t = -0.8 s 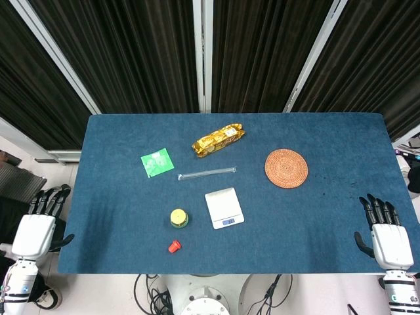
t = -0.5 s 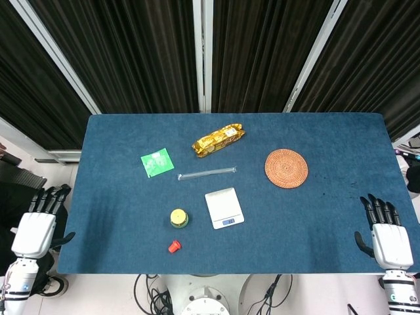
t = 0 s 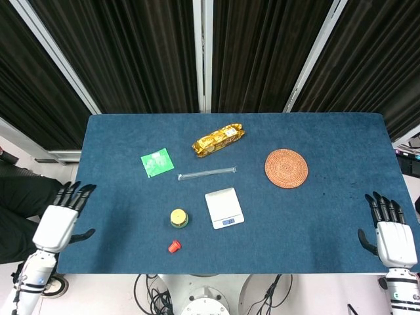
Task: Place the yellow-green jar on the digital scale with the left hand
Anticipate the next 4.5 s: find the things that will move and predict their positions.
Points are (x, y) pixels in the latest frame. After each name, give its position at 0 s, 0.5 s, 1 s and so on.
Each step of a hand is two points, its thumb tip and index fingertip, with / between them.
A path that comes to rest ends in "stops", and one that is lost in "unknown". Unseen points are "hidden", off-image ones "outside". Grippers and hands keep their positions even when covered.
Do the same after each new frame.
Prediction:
yellow-green jar: (179, 219) (179, 219) (179, 219) (179, 219) (179, 219) (184, 214) (206, 209) (223, 205) (226, 203) (228, 201)
left robot hand: (94, 230)/(96, 186) (146, 236)/(163, 197) (178, 238)/(202, 205) (178, 237)/(201, 208) (178, 233)/(193, 212) (185, 225)/(195, 208) (208, 219)/(217, 202) (227, 215)/(235, 198) (228, 214)/(240, 194) (226, 214)/(243, 190)
right robot hand: (360, 229)/(366, 194) (365, 230)/(372, 195) (371, 232)/(380, 197) (372, 231)/(381, 196) (369, 231)/(377, 196) (368, 231)/(376, 196) (370, 229)/(379, 194) (372, 227)/(384, 193) stops

